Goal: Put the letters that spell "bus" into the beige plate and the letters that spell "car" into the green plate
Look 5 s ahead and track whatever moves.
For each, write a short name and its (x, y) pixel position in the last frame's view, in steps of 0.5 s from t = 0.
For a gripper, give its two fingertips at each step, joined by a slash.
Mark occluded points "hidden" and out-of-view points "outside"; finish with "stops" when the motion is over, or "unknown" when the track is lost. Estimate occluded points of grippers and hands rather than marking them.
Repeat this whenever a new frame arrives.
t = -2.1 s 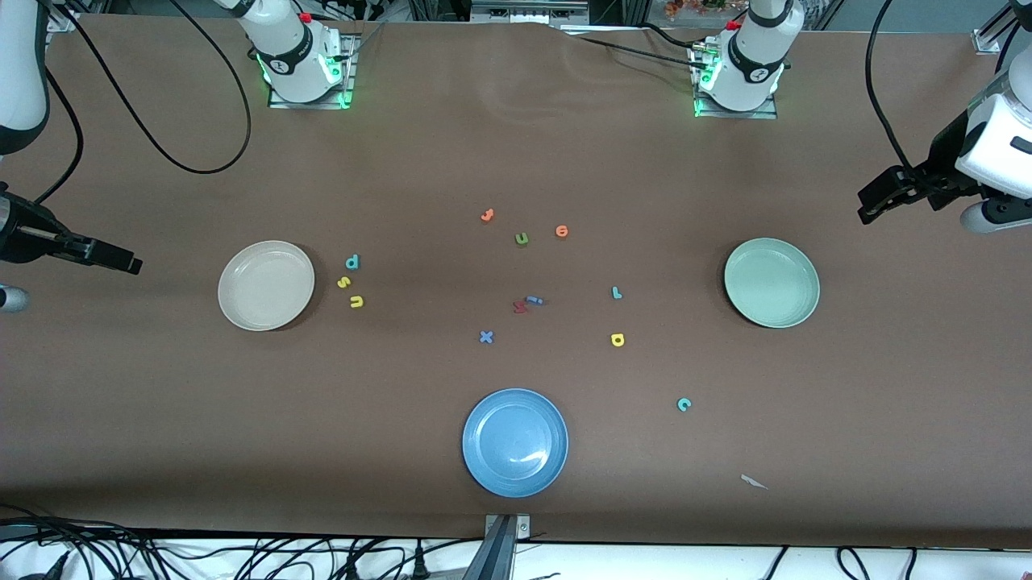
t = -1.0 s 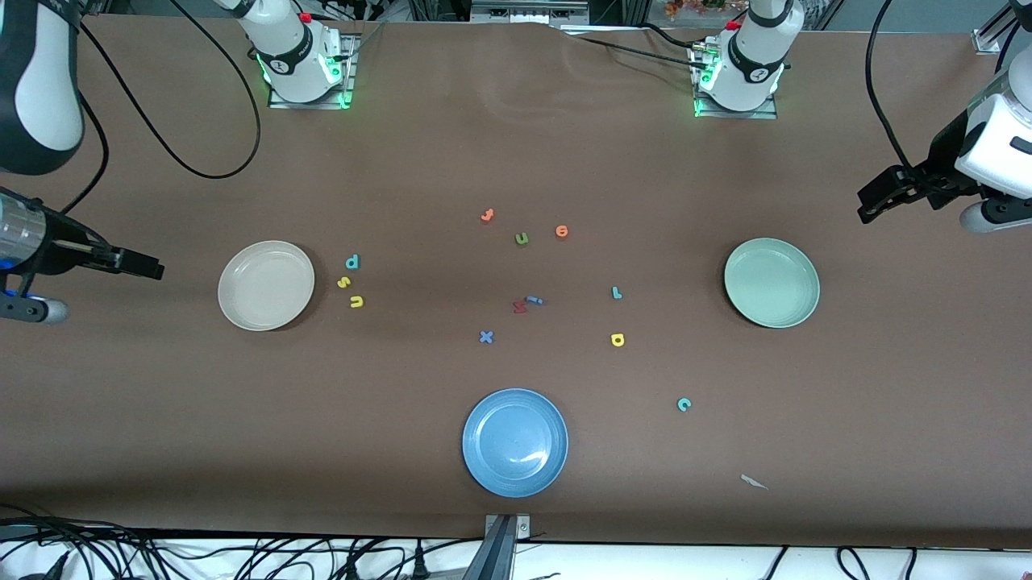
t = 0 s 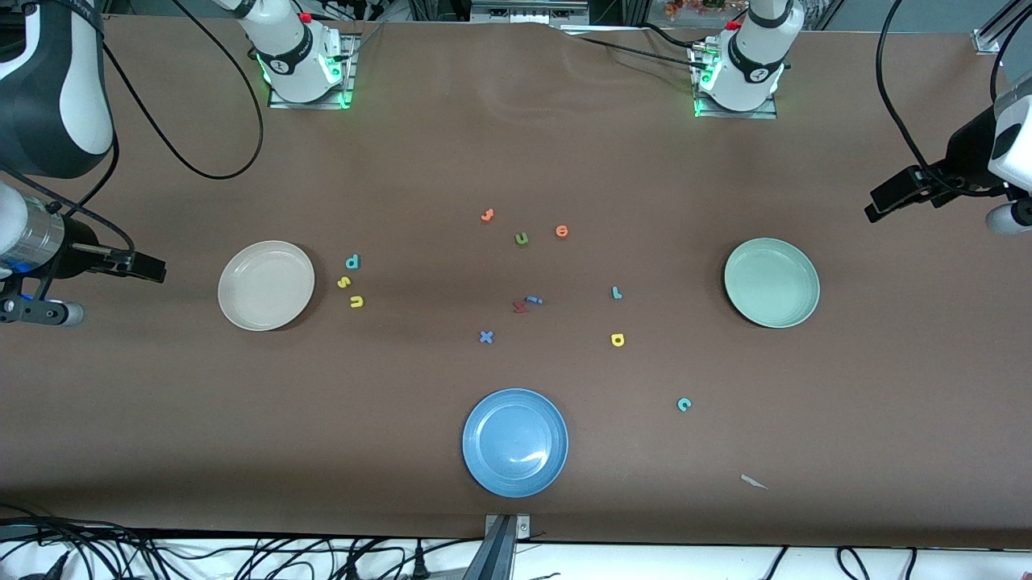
robot's left gripper: (869, 215)/(927, 202) (866, 212)/(927, 204) (861, 208)/(925, 204) (860, 202)/(924, 199) (853, 198)/(917, 195) (853, 198)/(917, 195) (853, 198)/(917, 195) (853, 198)/(917, 195) (853, 198)/(917, 195) (851, 198)/(915, 195) (824, 202)/(888, 203)
robot's right gripper: (102, 268)/(162, 277) (102, 268)/(162, 277) (102, 268)/(162, 277) (103, 268)/(163, 277) (103, 268)/(163, 277) (103, 268)/(163, 277) (103, 268)/(163, 277) (110, 267)/(169, 278) (170, 275)/(222, 293) (267, 290)/(310, 313) (324, 279)/(362, 300)

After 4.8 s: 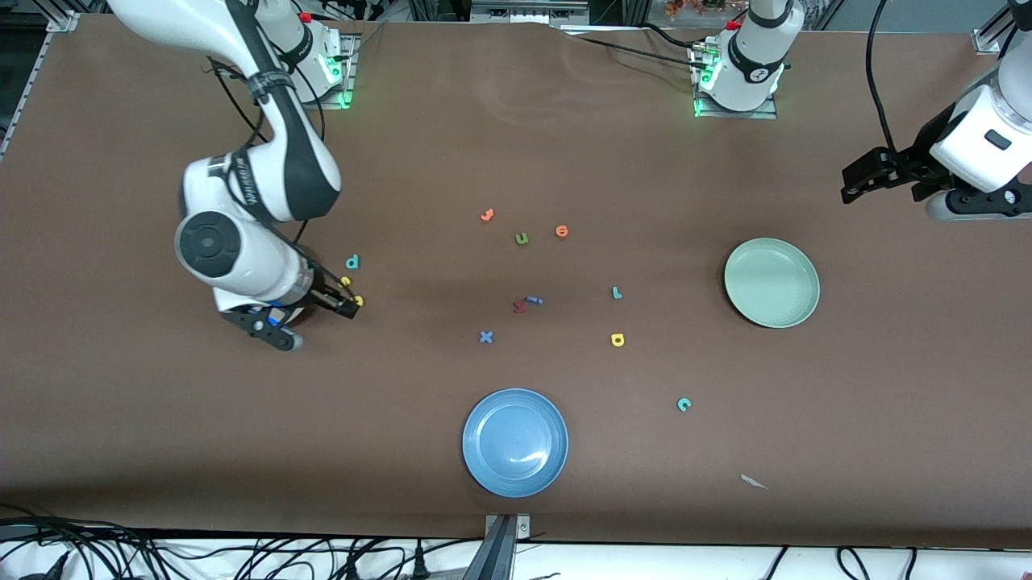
robot's left gripper: (844, 196)/(908, 195) (781, 235)/(842, 239) (721, 281)/(775, 287) (662, 280)/(710, 291) (640, 295)/(684, 305) (607, 304)/(649, 313) (599, 293)/(639, 302) (603, 284)/(641, 292) (604, 282)/(633, 289) stops
robot's right gripper: (311, 286)/(351, 307) (325, 265)/(363, 285) (334, 256)/(369, 274) (336, 250)/(367, 264) (339, 253)/(365, 264) (341, 254)/(365, 264) (344, 256)/(363, 264) (349, 258)/(359, 262) (346, 256)/(357, 260) (291, 256)/(303, 262) (232, 261)/(244, 264)

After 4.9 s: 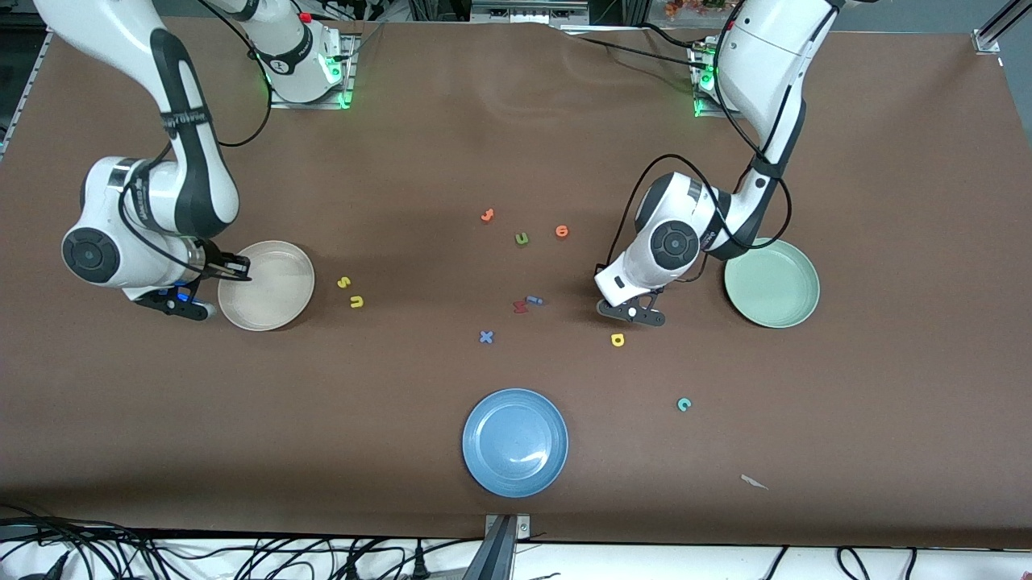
yellow letter s: (343, 282) (343, 282) (343, 282) (343, 282) (343, 282) (343, 282) (343, 282) (343, 282) (346, 283) (314, 278) (268, 261)
teal letter r: hidden hidden hidden hidden (703, 313) hidden (737, 284) hidden hidden hidden hidden
robot's left gripper: (607, 283)/(626, 288) (605, 285)/(620, 289) (610, 287)/(615, 288) (631, 301)/(636, 302) (727, 295)/(732, 297) (762, 278)/(767, 279) (754, 275)/(773, 282) (711, 288)/(738, 301) (682, 323)/(718, 342) (660, 352)/(695, 367) (676, 392)/(714, 407)
robot's right gripper: (233, 259)/(245, 262) (230, 266)/(255, 272) (247, 269)/(291, 274) (306, 272)/(349, 271) (322, 282)/(362, 273) (329, 283)/(366, 273) (333, 282)/(364, 274) (339, 281)/(359, 276) (343, 280)/(355, 277) (315, 275)/(328, 273) (256, 264)/(269, 264)

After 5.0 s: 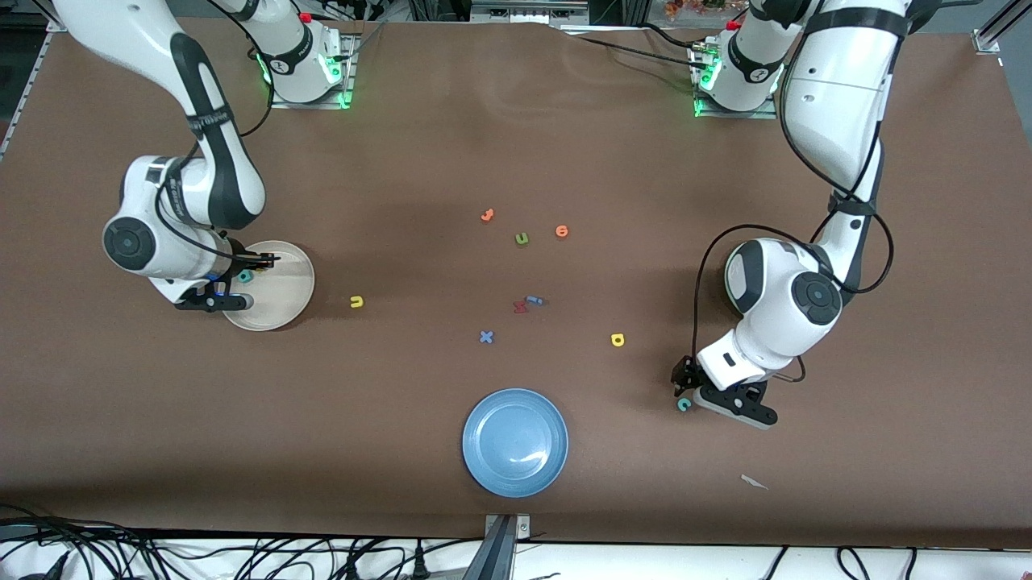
yellow letter u: (356, 301) (356, 301) (356, 301) (356, 301) hidden hidden hidden hidden hidden hidden (287, 272)
robot's left gripper: (676, 392)/(714, 407) (669, 402)/(706, 416) (663, 398)/(699, 413) (662, 397)/(697, 411) (671, 403)/(686, 409) (673, 404)/(684, 409) (693, 381)/(705, 386) (750, 313)/(761, 319) (769, 271)/(788, 280) (734, 284)/(760, 299) (644, 303)/(670, 313)
robot's right gripper: (256, 264)/(269, 264) (252, 263)/(280, 264) (268, 278)/(312, 282) (310, 290)/(351, 298) (333, 296)/(371, 305) (341, 297)/(372, 304) (350, 299)/(367, 303) (350, 298)/(363, 301) (309, 279)/(322, 284) (278, 274)/(292, 278) (253, 271)/(292, 281)

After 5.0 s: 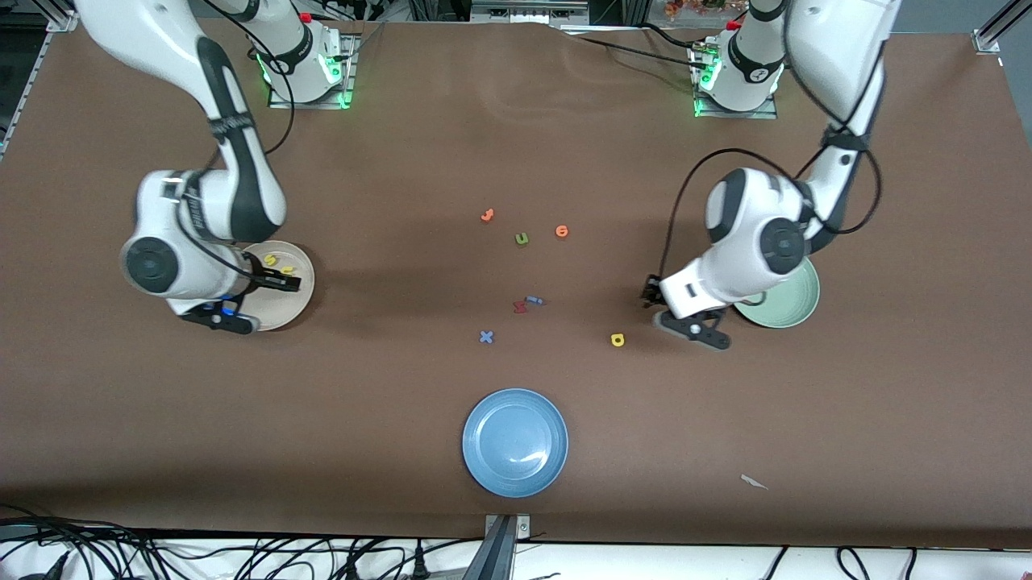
yellow letter a: (618, 340) (618, 340) hidden hidden hidden hidden hidden (689, 351) (703, 336) (725, 315) (743, 296)
robot's left gripper: (644, 303)/(669, 313) (618, 317)/(643, 326) (600, 325)/(624, 332) (601, 328)/(626, 335) (601, 331)/(626, 338) (605, 334)/(624, 339) (607, 335)/(620, 339) (642, 343)/(656, 346) (745, 320)/(759, 325) (770, 278)/(794, 289) (780, 262)/(823, 279)
robot's right gripper: (252, 271)/(292, 281) (151, 258)/(205, 270) (134, 266)/(190, 273) (137, 270)/(193, 275) (123, 284)/(181, 288) (127, 275)/(184, 282) stops

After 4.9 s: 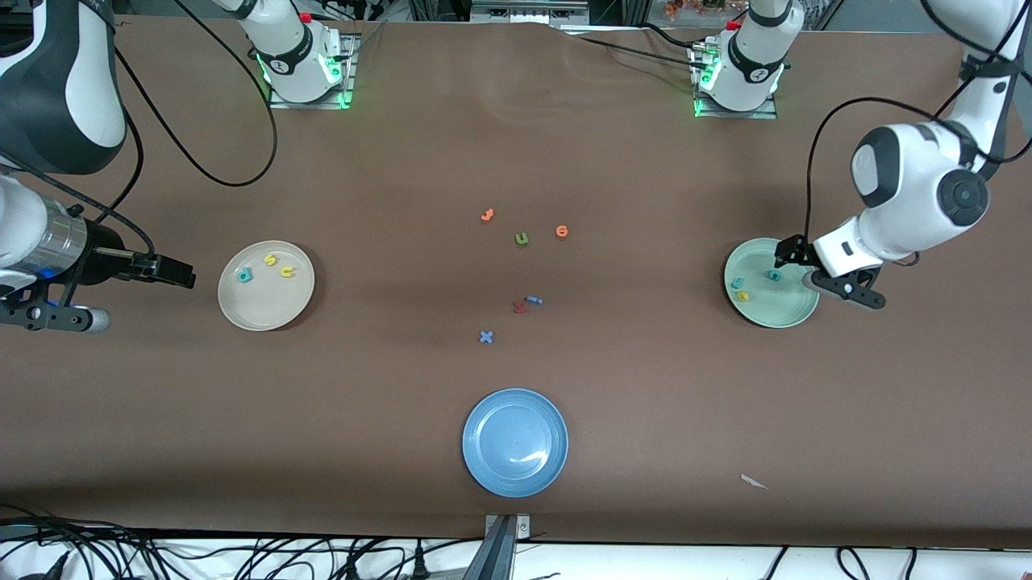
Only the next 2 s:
robot's left gripper: (777, 264)/(819, 281) (811, 239)/(860, 258) (874, 182)/(936, 203) (883, 167)/(952, 180) (872, 175)/(942, 184)

